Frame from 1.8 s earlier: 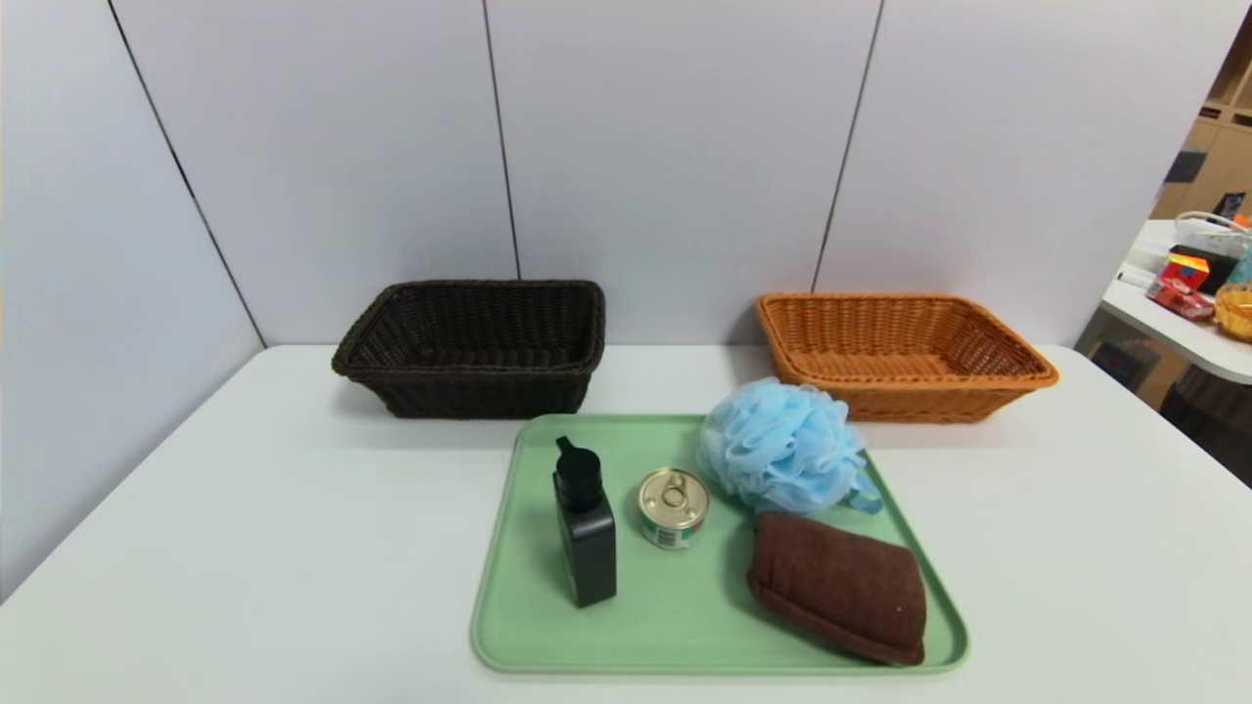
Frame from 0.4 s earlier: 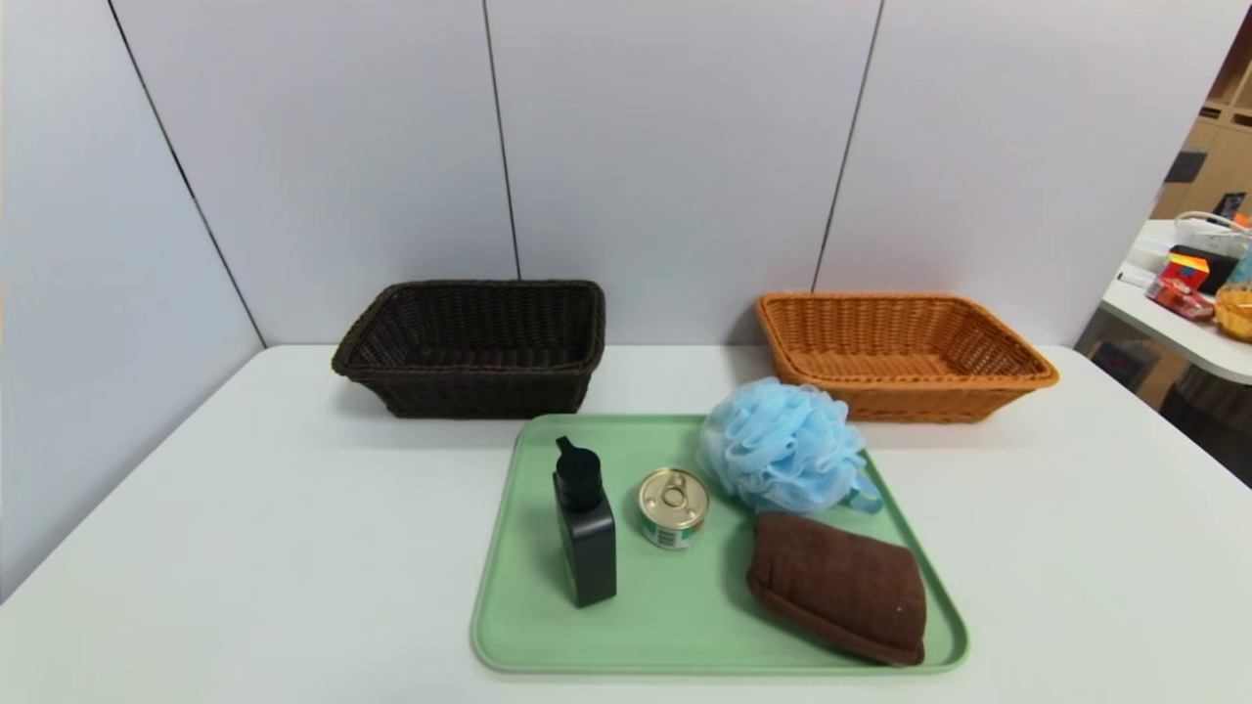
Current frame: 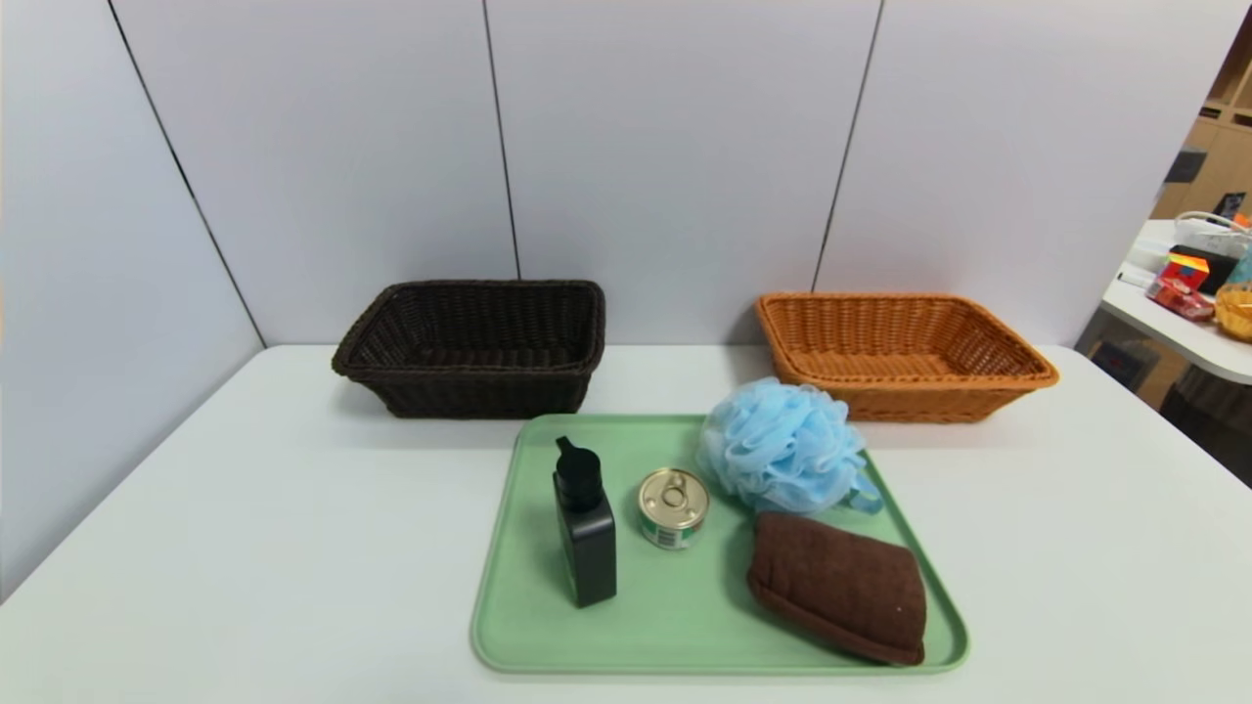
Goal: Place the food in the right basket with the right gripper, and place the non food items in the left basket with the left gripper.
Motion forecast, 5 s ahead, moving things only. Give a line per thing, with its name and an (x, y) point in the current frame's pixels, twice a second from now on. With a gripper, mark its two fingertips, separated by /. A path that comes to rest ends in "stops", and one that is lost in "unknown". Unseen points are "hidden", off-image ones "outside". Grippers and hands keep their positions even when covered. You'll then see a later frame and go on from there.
robot's left gripper: outside outside outside outside/(47, 521) (12, 448)/(151, 451) (133, 469)/(251, 484) (207, 483)/(314, 520) (277, 463)/(388, 499) (355, 479)/(466, 524) (377, 497)/(490, 562) (407, 480)/(532, 534)
robot's right gripper: outside outside outside outside/(614, 5) outside (1195, 479)/outside (1167, 512)/outside (1161, 522)/outside (1155, 535)/outside (1153, 539)/outside (1150, 545)/outside

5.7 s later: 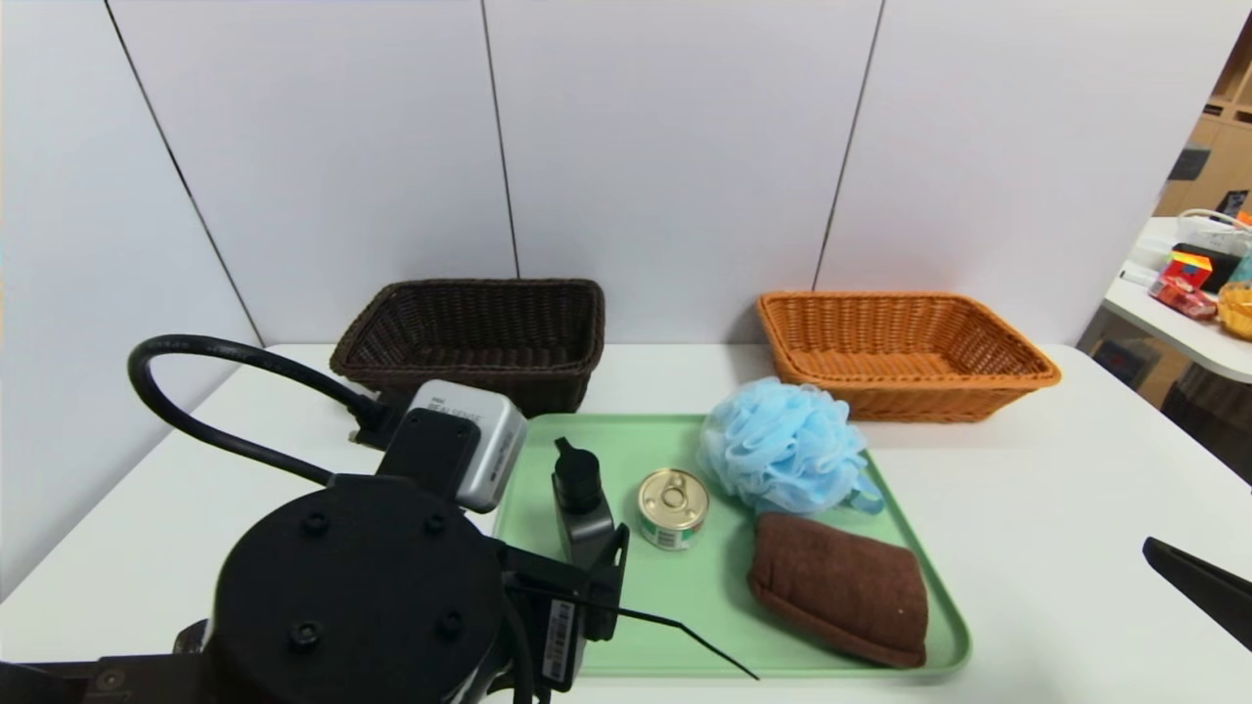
robot's left gripper: (484, 487)/(620, 526) (505, 505)/(639, 541) (536, 511)/(670, 545) (551, 526)/(680, 554) (548, 531)/(673, 550) (552, 518)/(669, 528) (547, 509)/(656, 515) (575, 505)/(628, 506) (582, 505)/(620, 505) (561, 475)/(603, 476) (499, 363)/(545, 363)
robot's right gripper: (1143, 552)/(1246, 499) (1140, 559)/(1244, 506) (1140, 563)/(1244, 510) (1142, 566)/(1245, 512) (1141, 567)/(1244, 512) (1142, 565)/(1245, 510) (1142, 569)/(1244, 513) (1139, 574)/(1242, 518) stops

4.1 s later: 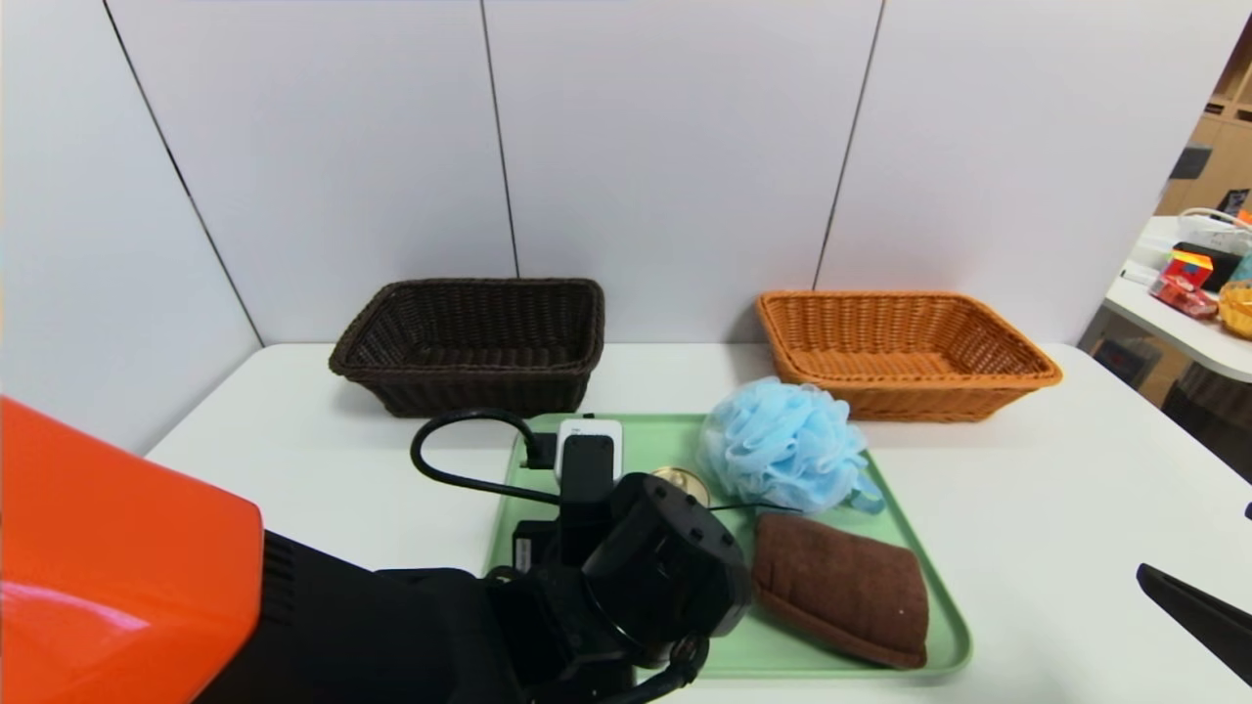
robot's left gripper: (581, 503)/(619, 503) (547, 456)/(590, 457) (478, 317)/(525, 317) (455, 261)/(494, 260) (455, 254)/(488, 251) (469, 277)/(498, 276) (463, 295)/(490, 294) (457, 306)/(494, 306) (442, 303)/(504, 302) (421, 284)/(503, 284) (383, 281)/(490, 284)
robot's right gripper: (1138, 578)/(1241, 520) (1133, 581)/(1234, 521) (1133, 581)/(1234, 520) (1133, 580)/(1235, 518) (1133, 580)/(1235, 518) (1132, 582)/(1234, 518) (1131, 584)/(1232, 519) (1128, 588)/(1230, 524) (1130, 590)/(1231, 525) (1127, 600)/(1229, 534) (1128, 603)/(1230, 537)

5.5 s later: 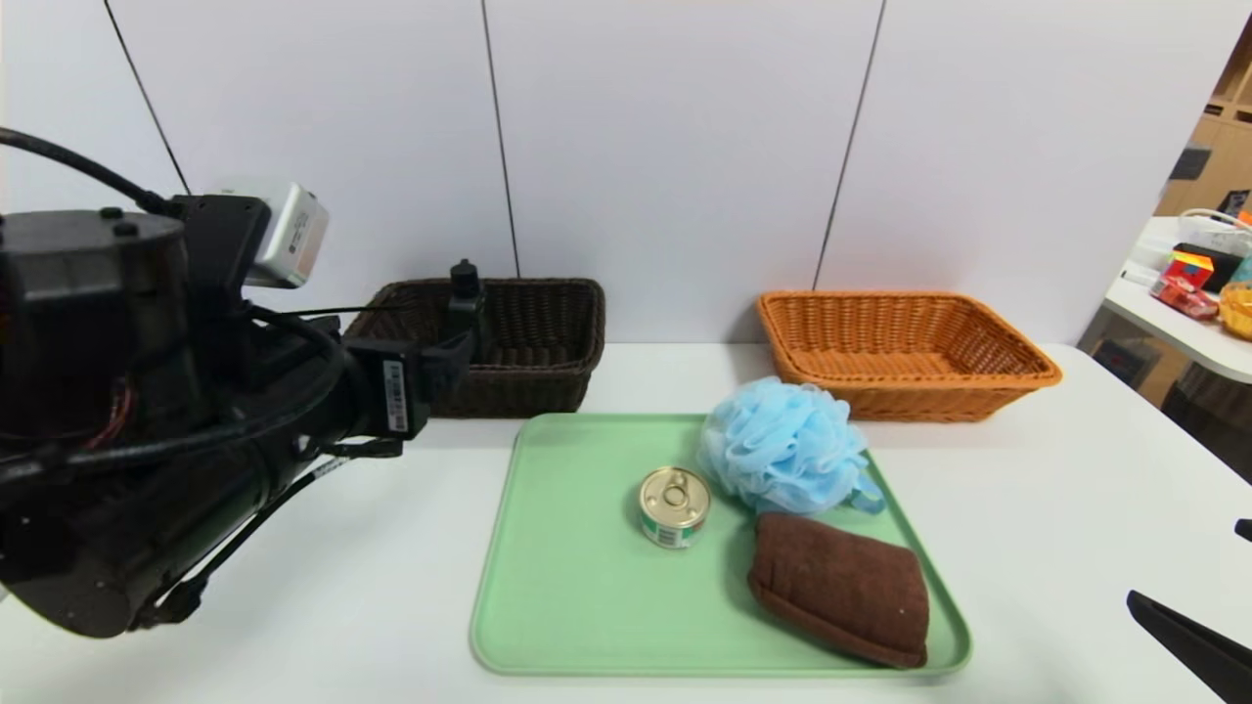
robot's left gripper: (337, 320)/(464, 331) (315, 376)/(445, 393) (311, 384)/(441, 403) (304, 390)/(435, 409) (306, 393)/(437, 414) (313, 395)/(442, 417) (314, 394)/(443, 419) (318, 394)/(446, 421) stops
robot's right gripper: (1129, 604)/(1231, 537) (1126, 599)/(1228, 531) (1081, 548)/(1176, 479) (989, 531)/(1072, 456) (892, 527)/(964, 444) (850, 556)/(920, 470) (851, 609)/(916, 512) (851, 636)/(912, 535) (805, 636)/(865, 540) (773, 661)/(830, 566) (794, 658)/(829, 596)

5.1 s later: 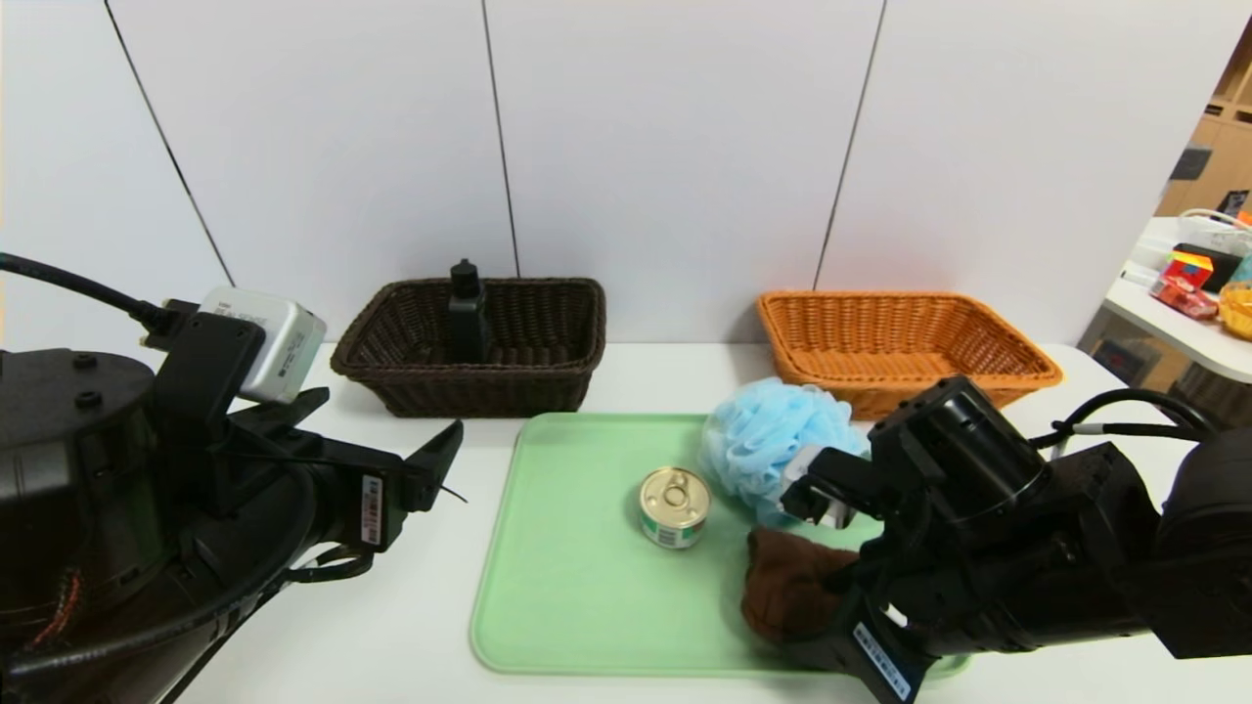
brown folded towel: (824, 596) (830, 582) (837, 567) (844, 511) (853, 374) (795, 272) (683, 227) (600, 226) (550, 250) (563, 309) (534, 270)
robot's right gripper: (797, 655)/(828, 600) (813, 630)/(818, 621) (818, 613)/(823, 604) (845, 558)/(851, 548) (863, 414)/(871, 405) (802, 279)/(812, 272) (681, 227)/(691, 221) (586, 223)/(595, 219) (541, 257)/(548, 253) (556, 313)/(562, 308) (526, 276)/(533, 272)

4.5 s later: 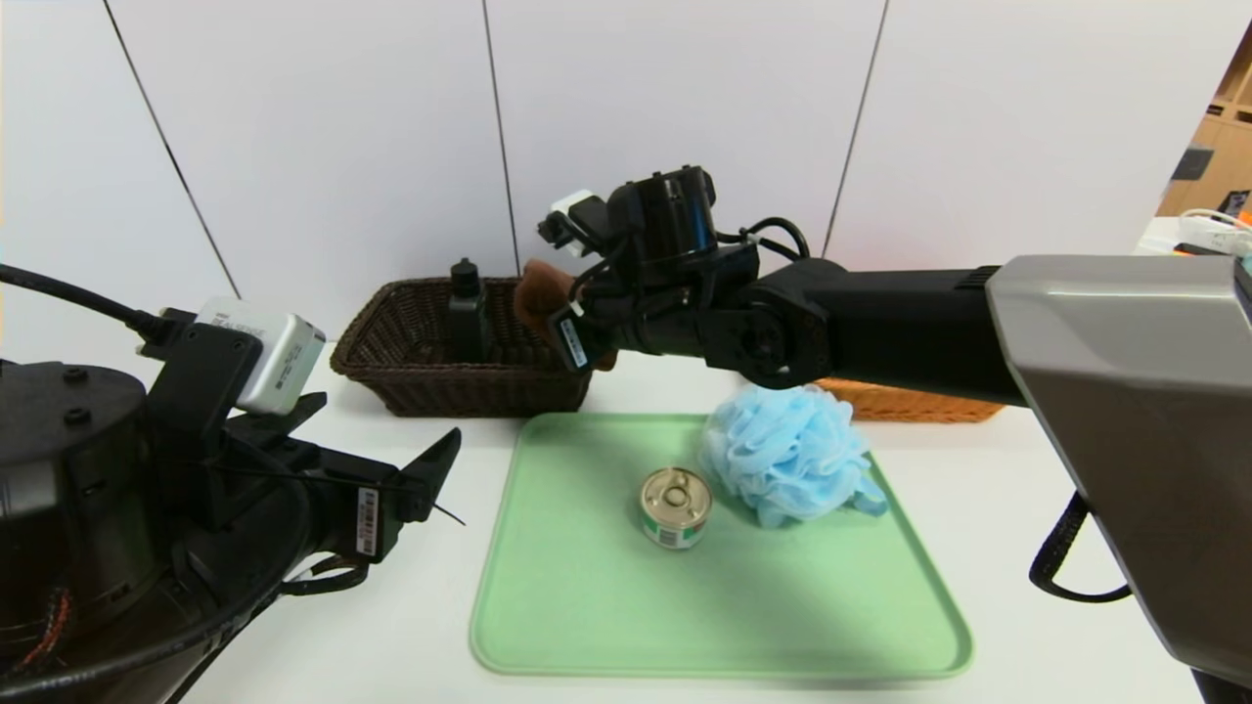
brown folded towel: (563, 313) (532, 267) (509, 244) (516, 265) (520, 280) (524, 294) (531, 336) stops
robot's right gripper: (556, 313)/(562, 308) (524, 273)/(531, 269) (501, 246)/(509, 241) (506, 272)/(513, 268) (511, 282)/(518, 278) (513, 288)/(529, 279) (493, 303)/(547, 271) (491, 272)/(565, 231) (551, 326)/(626, 261) (672, 363)/(745, 281) (751, 372)/(828, 297)

